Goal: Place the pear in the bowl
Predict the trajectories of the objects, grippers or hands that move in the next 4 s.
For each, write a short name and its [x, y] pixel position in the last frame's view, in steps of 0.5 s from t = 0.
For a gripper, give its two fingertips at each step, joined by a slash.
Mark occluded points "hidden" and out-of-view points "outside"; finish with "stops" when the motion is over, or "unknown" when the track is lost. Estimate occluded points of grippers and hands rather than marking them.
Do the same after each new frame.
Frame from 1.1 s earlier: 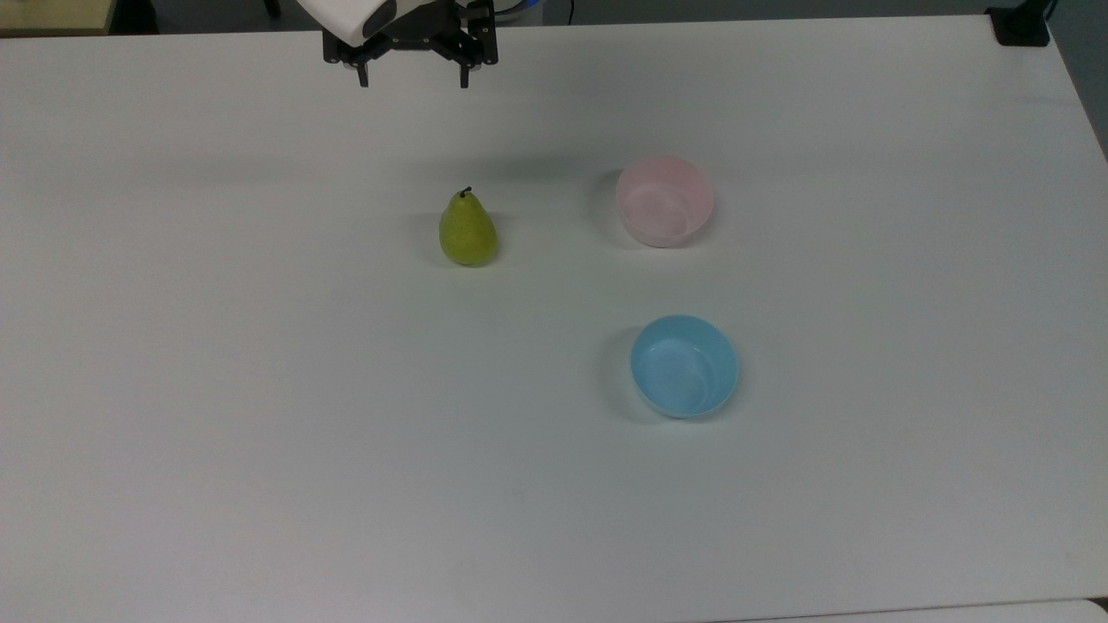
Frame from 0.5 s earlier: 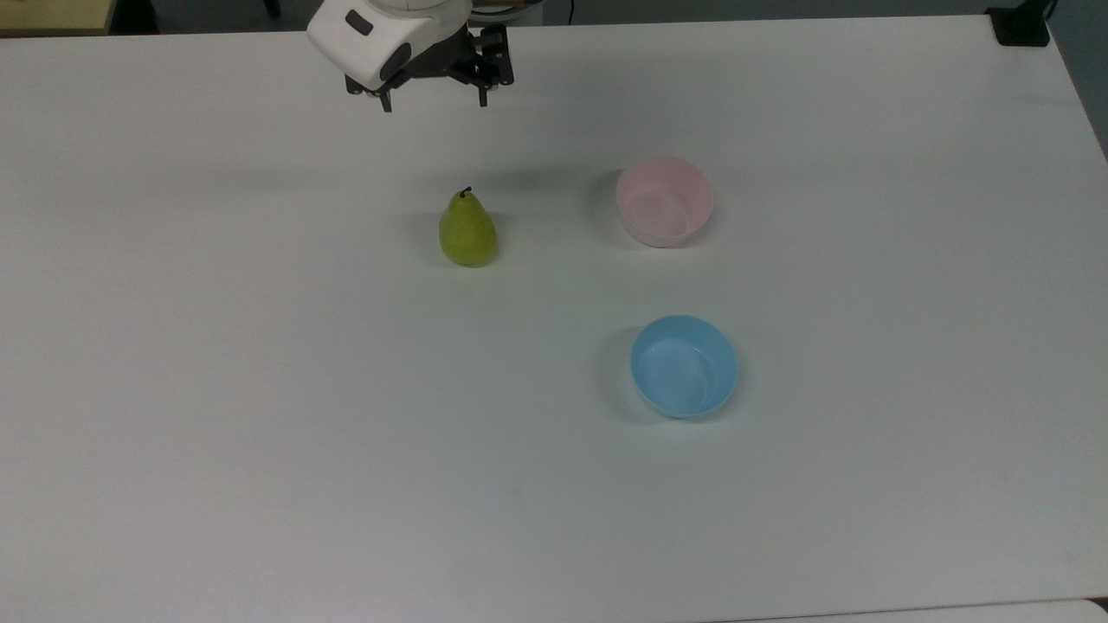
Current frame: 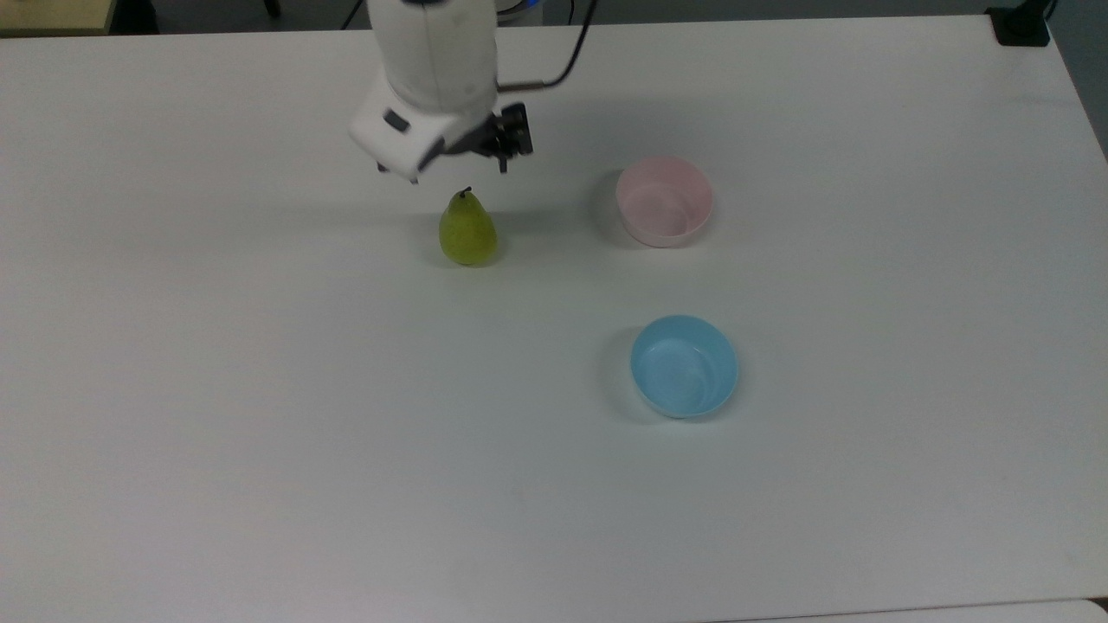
green pear: [467, 230] [467, 230] hidden [533, 200] [641, 174] [681, 193] [679, 207] stops
gripper: [417, 169]/[498, 161] [442, 238]/[512, 227] [449, 240]/[494, 233] [488, 209]/[536, 200] [642, 172]/[687, 158] [662, 204]/[705, 190] [655, 204]/[722, 183] [493, 152]/[582, 147] unknown

